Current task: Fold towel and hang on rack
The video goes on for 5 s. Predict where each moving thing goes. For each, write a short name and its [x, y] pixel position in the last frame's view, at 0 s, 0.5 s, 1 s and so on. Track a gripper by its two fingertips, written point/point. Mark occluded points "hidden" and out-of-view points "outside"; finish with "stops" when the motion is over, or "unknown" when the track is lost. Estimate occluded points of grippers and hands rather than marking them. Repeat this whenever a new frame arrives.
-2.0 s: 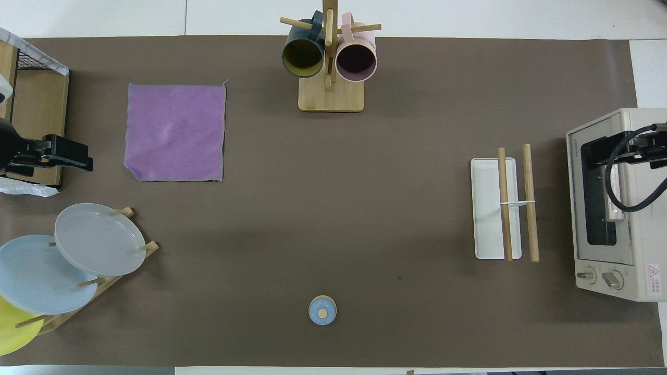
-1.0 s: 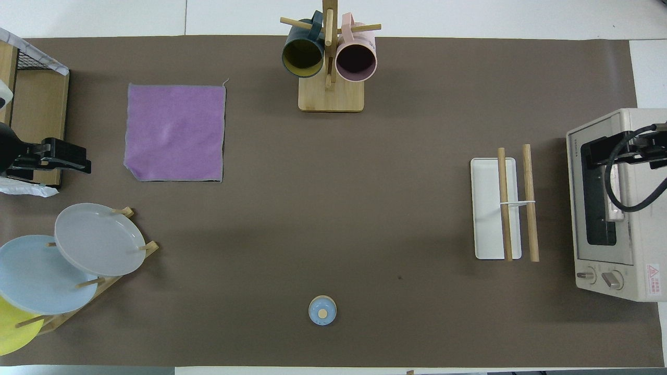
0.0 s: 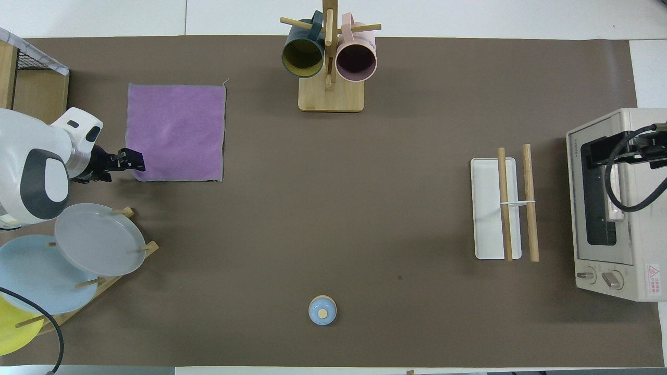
purple and grey towel: [175, 132] [175, 132] [175, 132] [175, 132] [176, 131] [199, 136] [213, 148] stops
robot's left gripper: [141, 166]/[109, 176] [140, 166]/[117, 173] [138, 168]/[123, 174] [130, 170]/[130, 170] [127, 158]/[126, 158] [195, 163]/[194, 162] [229, 191]/[217, 188] [208, 176]/[172, 174] [202, 166]/[172, 171] [210, 165]/[181, 171] [213, 165]/[189, 169]

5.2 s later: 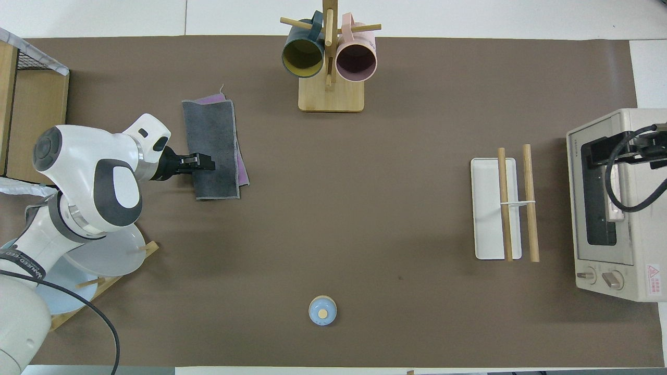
purple and grey towel: [214, 148] [214, 147] [211, 144] [208, 145] [208, 149] [199, 146] [209, 137] [234, 140] stops
robot's left gripper: [212, 164]/[191, 168] [204, 167]/[201, 167] [197, 157]/[197, 158] [191, 144]/[191, 145] [194, 134]/[194, 135] [184, 123]/[184, 124] [191, 108]/[192, 109] [211, 108]/[212, 109] [219, 111]/[220, 112] stops
robot's right gripper: [652, 161]/[593, 162] [652, 161]/[593, 162] [652, 161]/[593, 162] [652, 161]/[593, 162] [652, 161]/[593, 162] [567, 152]/[518, 147] [399, 160]/[372, 116] [298, 144]/[302, 88] [264, 149]/[270, 95] [255, 134]/[261, 80] [243, 143]/[247, 90]

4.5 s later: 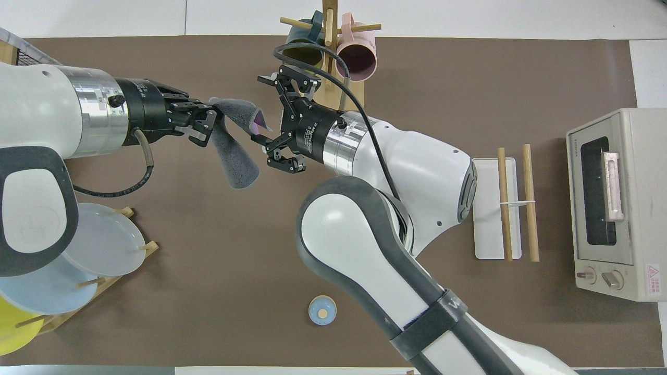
purple and grey towel: [237, 141] [239, 141] [239, 141] [239, 141] [239, 142] [250, 141] [281, 150] [333, 177] [412, 183] [470, 189] [512, 200]
robot's left gripper: [219, 110]/[220, 110] [220, 110]/[221, 110] [220, 109]/[221, 110] [220, 109]/[221, 110] [220, 110]/[221, 111] [221, 115]/[237, 127] [203, 109]/[243, 139] [184, 111]/[220, 146] [141, 105]/[173, 147] [114, 108]/[136, 156] [100, 116]/[102, 166]
robot's right gripper: [255, 134]/[261, 80] [243, 144]/[246, 91] [251, 145]/[252, 94] [248, 138]/[248, 100] [246, 119]/[246, 117] [245, 120]/[245, 118] [279, 132]/[278, 131] [326, 157]/[325, 157] [420, 160]/[419, 159] [505, 185]/[504, 184] [549, 193]/[548, 193]

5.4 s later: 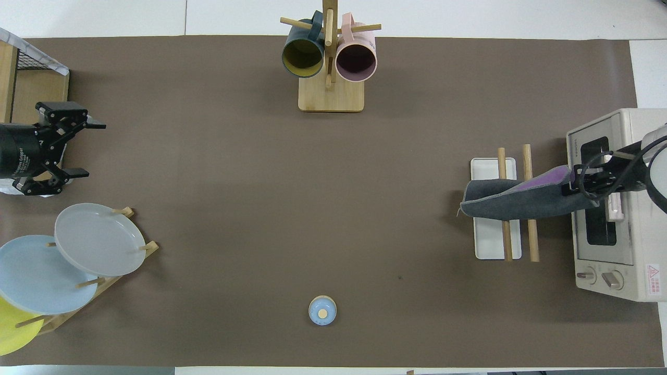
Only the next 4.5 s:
purple and grey towel: [522, 197] [523, 197] [513, 197] [505, 198] stops
robot's left gripper: [99, 125]/[83, 169] [95, 146]/[57, 175] [73, 163]/[22, 178] [92, 165]/[39, 170] [82, 158]/[29, 163] [77, 152]/[23, 157] [74, 155]/[19, 160] stops
robot's right gripper: [564, 190]/[563, 190] [565, 193]/[564, 193] [574, 192]/[558, 190] [599, 182]/[557, 182] [588, 159]/[541, 164] [596, 159]/[547, 163] [612, 157]/[558, 165] [624, 151]/[569, 158] [643, 157]/[587, 161] [642, 157]/[586, 161]

